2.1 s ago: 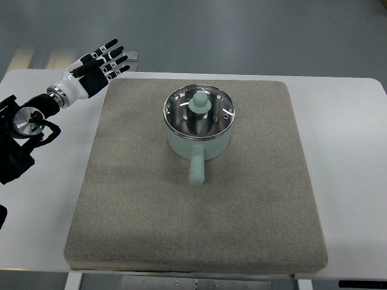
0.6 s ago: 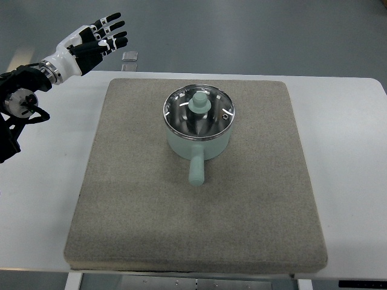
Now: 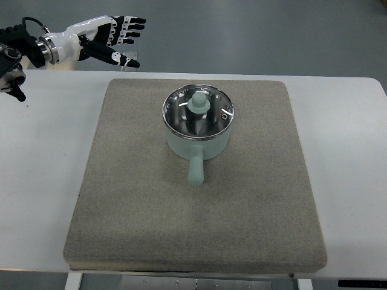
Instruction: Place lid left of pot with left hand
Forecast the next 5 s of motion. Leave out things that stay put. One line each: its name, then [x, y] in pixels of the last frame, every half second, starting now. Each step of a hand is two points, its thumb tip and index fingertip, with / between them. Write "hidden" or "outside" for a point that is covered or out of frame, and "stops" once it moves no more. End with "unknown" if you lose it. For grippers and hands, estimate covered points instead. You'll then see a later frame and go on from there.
glass lid with mint green knob: [199, 112] [199, 112] [199, 112] [199, 112] [199, 112] [199, 112] [199, 112] [199, 112] [199, 112] [198, 111] [198, 103]
black and white robot hand: [139, 65]/[146, 21] [150, 92]/[174, 48] [163, 113]/[200, 72] [177, 122]/[225, 94] [183, 121]/[229, 98] [186, 118]/[227, 99] [187, 116]/[219, 99] [191, 108]/[219, 97] [194, 106]/[212, 99] [194, 105]/[208, 100] [193, 96]/[207, 91]

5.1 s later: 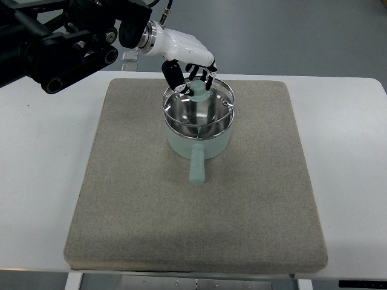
glass lid with mint green knob: [198, 101] [155, 77] [120, 85] [115, 102] [121, 110] [127, 118] stops
black and white robot hand: [193, 94]/[207, 89] [149, 70]/[163, 63] [112, 80]/[126, 72] [107, 96]/[121, 87] [112, 104]/[129, 91] [117, 111]/[137, 95] [125, 96]/[144, 46] [126, 76]/[125, 24] [120, 41]/[105, 3] [112, 35]/[102, 16] [111, 33]/[104, 25]

